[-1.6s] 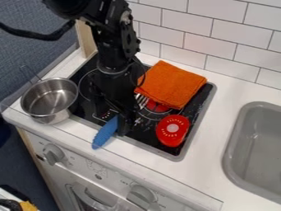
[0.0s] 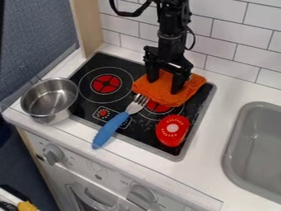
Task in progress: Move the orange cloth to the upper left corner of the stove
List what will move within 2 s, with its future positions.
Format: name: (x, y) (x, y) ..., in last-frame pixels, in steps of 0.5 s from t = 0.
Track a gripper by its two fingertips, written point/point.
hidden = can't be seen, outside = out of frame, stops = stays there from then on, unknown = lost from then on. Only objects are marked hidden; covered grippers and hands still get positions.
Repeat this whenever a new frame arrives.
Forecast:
orange cloth: (169, 84) (157, 80) (114, 72) (95, 70) (94, 70)
fork with blue handle: (118, 122) (117, 122) (104, 121) (98, 121) (98, 121)
black robot gripper: (152, 81)/(175, 93) (140, 77)/(162, 89) (99, 69)/(119, 80) (80, 68)/(99, 77) (77, 57)/(97, 67)

